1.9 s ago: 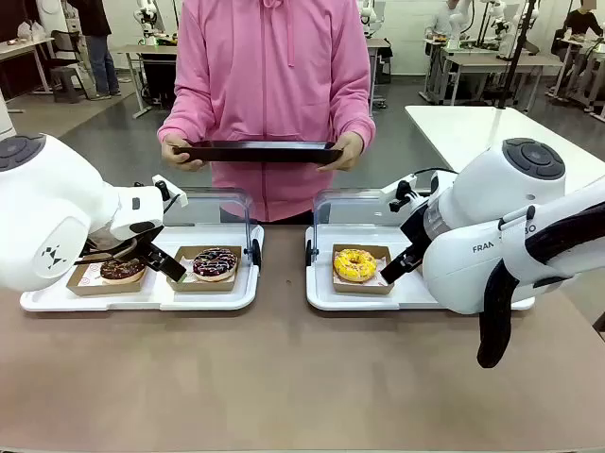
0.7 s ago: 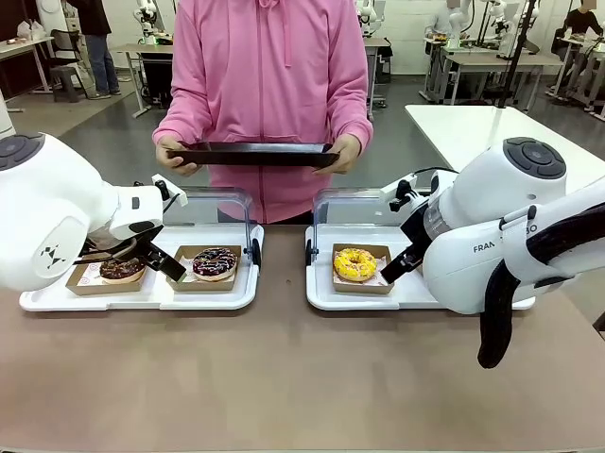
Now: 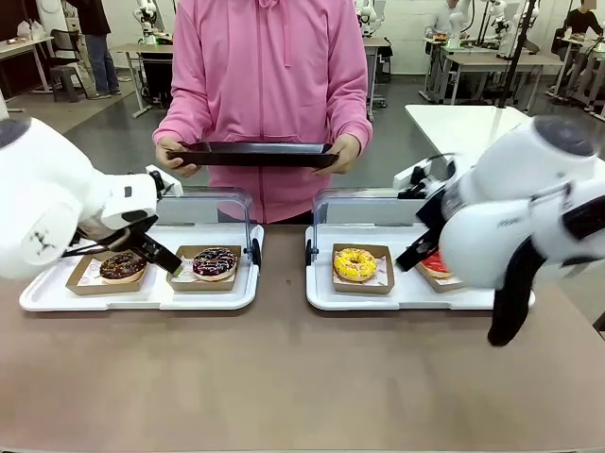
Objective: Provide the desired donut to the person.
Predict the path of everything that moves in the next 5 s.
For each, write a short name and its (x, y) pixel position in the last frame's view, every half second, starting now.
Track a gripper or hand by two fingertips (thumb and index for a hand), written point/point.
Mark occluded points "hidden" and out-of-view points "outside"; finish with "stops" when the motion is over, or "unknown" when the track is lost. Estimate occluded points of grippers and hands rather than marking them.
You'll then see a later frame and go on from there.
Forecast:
dark brown serving tray: (253, 154) (253, 154) (253, 155) (253, 156) (253, 156) (253, 156) (253, 156) (249, 156) (263, 155) (271, 153) (271, 151)
hand on the left: (186, 150)/(183, 161) (186, 150)/(183, 161) (187, 151)/(183, 163) (187, 152)/(182, 164) (187, 152)/(182, 164) (187, 152)/(182, 164) (187, 152)/(184, 165) (180, 156)/(178, 169) (198, 151)/(195, 165) (207, 145)/(204, 159) (207, 143)/(205, 156)
hand on the right: (328, 153)/(314, 173) (328, 153)/(314, 173) (328, 154)/(314, 174) (327, 155)/(314, 175) (327, 155)/(314, 175) (327, 155)/(314, 175) (327, 155)/(315, 175) (398, 164)/(424, 173) (435, 177)/(468, 184) (441, 179)/(473, 187) (441, 178)/(472, 187)
robot's left gripper: (178, 272)/(148, 252) (134, 241)/(108, 220) (63, 203)/(41, 182) (23, 207)/(5, 186) (12, 205)/outside (15, 210)/outside (12, 207)/outside stops
robot's right gripper: (430, 246)/(399, 267) (498, 200)/(478, 225) (536, 190)/(523, 215) (539, 193)/(529, 217) (532, 193)/(523, 218) (529, 195)/(520, 221) (535, 192)/(525, 218) stops

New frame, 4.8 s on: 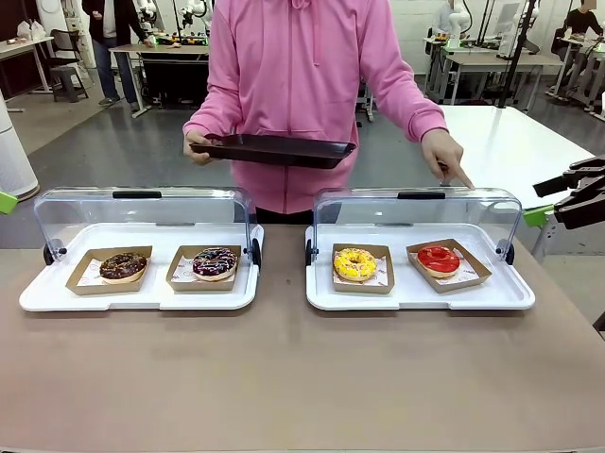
dark brown serving tray: (274, 151) (266, 151) (258, 152) (251, 152) stops
red glazed donut in a cardboard box: (448, 265) (448, 265) (448, 265) (448, 265) (448, 265) (448, 265) (449, 265) (452, 264) (460, 260) (489, 241) (518, 223)
hand on the left: (211, 143)/(208, 156) (202, 143)/(200, 156) (193, 143)/(192, 156) (184, 143)/(183, 156) stops
hand on the right: (441, 178)/(473, 187) (440, 178)/(472, 187) (439, 178)/(471, 186) (438, 178)/(471, 186) (438, 178)/(470, 186) (438, 178)/(470, 185) (437, 178)/(470, 185) (437, 178)/(470, 185) (427, 175)/(456, 184) (379, 160)/(388, 177) (331, 145)/(320, 171)
robot's right gripper: (536, 192)/(526, 218) (535, 193)/(525, 220) (489, 234)/(492, 267) (490, 264)/(506, 298) (475, 261)/(489, 293) (473, 261)/(486, 292) (477, 281)/(477, 282) (477, 284)/(480, 290) (484, 280)/(485, 281) (519, 287)/(520, 288) (566, 250)/(566, 251)

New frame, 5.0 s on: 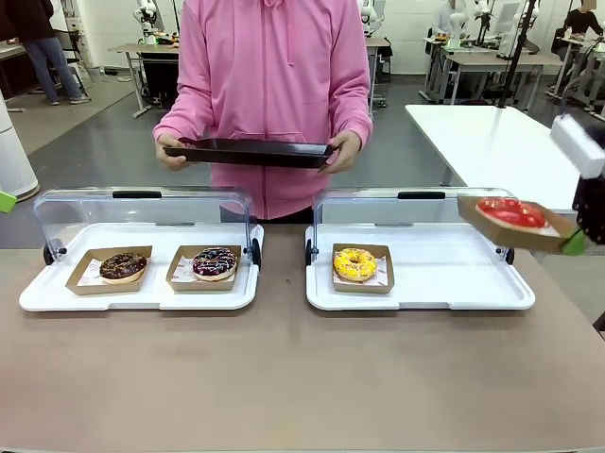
dark brown serving tray: (251, 153) (249, 155) (252, 157) (261, 162) (268, 170) (274, 176) stops
red glazed donut in a cardboard box: (518, 223) (512, 209) (508, 200) (508, 201) (508, 201) (508, 201) (508, 201) (495, 184) (416, 166) (337, 149) (316, 157)
hand on the left: (185, 146)/(185, 159) (185, 149)/(183, 164) (192, 151)/(186, 164) (194, 152)/(188, 163) (183, 155)/(184, 172) (183, 160)/(189, 178) stops
hand on the right: (331, 145)/(320, 171) (326, 155)/(322, 173) (328, 159)/(328, 173) (344, 161)/(347, 173) (359, 171)/(365, 180) (365, 172)/(371, 184) stops
robot's right gripper: (566, 250)/(566, 251) (547, 229)/(547, 230) (555, 228)/(556, 229) (555, 229)/(555, 230) (555, 229)/(555, 230) (555, 229)/(555, 230) (555, 229)/(555, 230) (546, 216)/(547, 217) (399, 148)/(399, 148) (343, 160)/(342, 161) (330, 175)/(330, 175)

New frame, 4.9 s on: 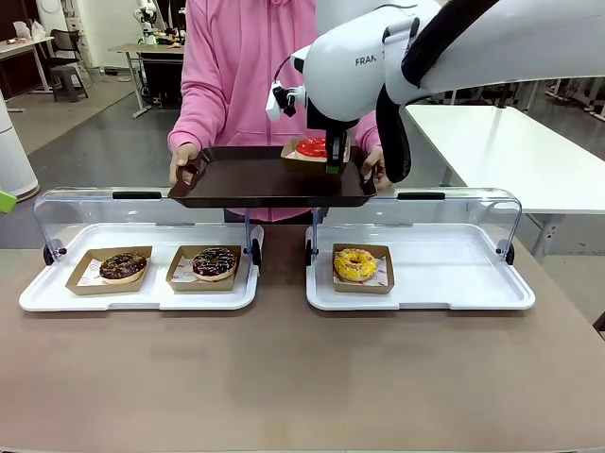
dark brown serving tray: (275, 176) (275, 176) (275, 176) (275, 176) (269, 162) (265, 157) stops
red glazed donut in a cardboard box: (316, 155) (317, 164) (317, 169) (317, 170) (311, 158) (303, 153) stops
hand on the left: (182, 164)/(189, 180) (182, 164)/(189, 180) (182, 164)/(189, 180) (182, 163)/(188, 179) (185, 148)/(188, 164) (197, 149)/(194, 160) (199, 148)/(195, 160) (197, 145)/(193, 154) (197, 145)/(192, 154) (197, 147)/(193, 157) (198, 149)/(194, 159)
hand on the right: (364, 173)/(373, 186) (364, 173)/(373, 186) (364, 172)/(373, 185) (364, 171)/(373, 184) (358, 163)/(364, 175) (353, 156)/(352, 167) (352, 155)/(350, 168) (343, 155)/(347, 166) (337, 157)/(345, 166) (334, 159)/(344, 168) (333, 161)/(344, 170)
robot's right gripper: (331, 171)/(331, 172) (333, 178)/(333, 179) (335, 167)/(334, 189) (335, 166)/(335, 189) (337, 153)/(337, 182) (336, 155)/(336, 184) (336, 155)/(336, 184) (346, 128)/(344, 157) (470, 119)/(475, 147) (517, 179)/(513, 205) (529, 176)/(519, 202)

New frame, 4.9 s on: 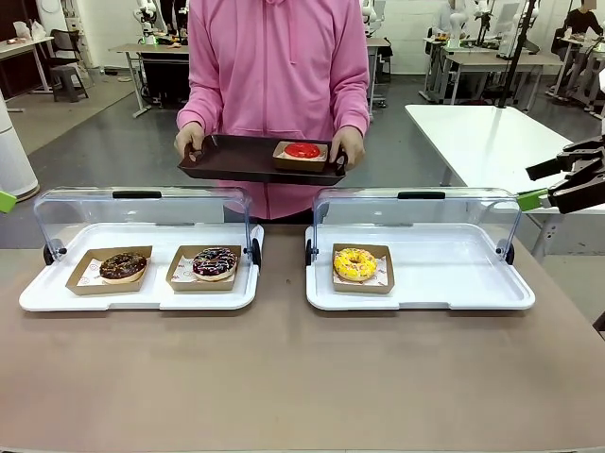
hand on the right: (332, 160)/(343, 169) (340, 162)/(350, 176) (347, 164)/(356, 182) (353, 166)/(361, 188) (351, 167)/(361, 188) (349, 168)/(361, 188) (347, 168)/(361, 188) stops
robot's right gripper: (528, 176)/(518, 203) (531, 178)/(520, 204) (529, 178)/(518, 203) (531, 178)/(519, 203) (531, 178)/(519, 203) (531, 178)/(519, 203) (531, 178)/(519, 203) (432, 185)/(425, 218) (379, 239)/(379, 274) (381, 258)/(383, 292) (384, 261)/(385, 293)

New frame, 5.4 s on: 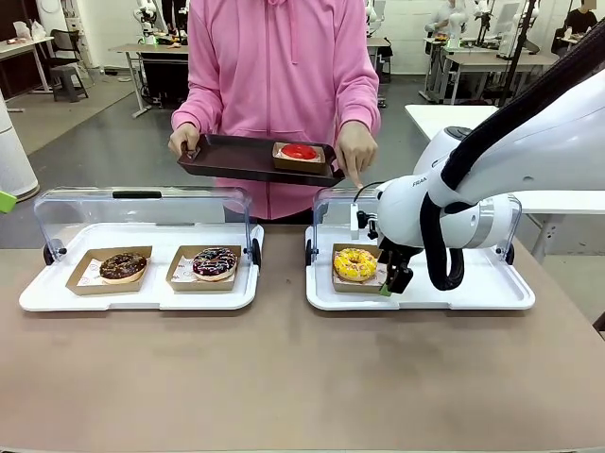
dark brown serving tray: (262, 160) (263, 160) (261, 160) (259, 160) (260, 160) (258, 159) (257, 158) (256, 158) (265, 160) (274, 169) (276, 175)
red glazed donut in a cardboard box: (299, 157) (299, 158) (298, 158) (297, 157) (297, 157) (294, 155) (293, 155) (293, 155) (306, 155) (318, 162) (320, 167)
yellow sprinkled donut in a cardboard box: (362, 268) (361, 267) (363, 264) (366, 260) (385, 246) (403, 224) (414, 212) stops
hand on the left: (191, 149)/(187, 158) (191, 149)/(187, 158) (191, 148)/(186, 157) (190, 147)/(185, 156) (191, 149)/(186, 158) (191, 147)/(186, 157) (191, 146)/(186, 156) (191, 145)/(186, 156) (185, 146)/(186, 159) (180, 160)/(188, 171) (180, 169)/(189, 177)
hand on the right: (344, 171)/(360, 188) (344, 171)/(360, 188) (344, 172)/(360, 188) (338, 164)/(341, 178) (335, 162)/(339, 174) (331, 160)/(335, 172) (329, 159)/(333, 171) (331, 159)/(335, 171) (349, 164)/(355, 172) (365, 172)/(373, 179) (368, 175)/(375, 183)
robot's right gripper: (381, 276)/(382, 287) (385, 284)/(385, 286) (387, 286)/(387, 286) (389, 278)/(389, 278) (417, 266)/(417, 267) (465, 267)/(465, 268) (463, 228)/(463, 229) (466, 238)/(466, 239) stops

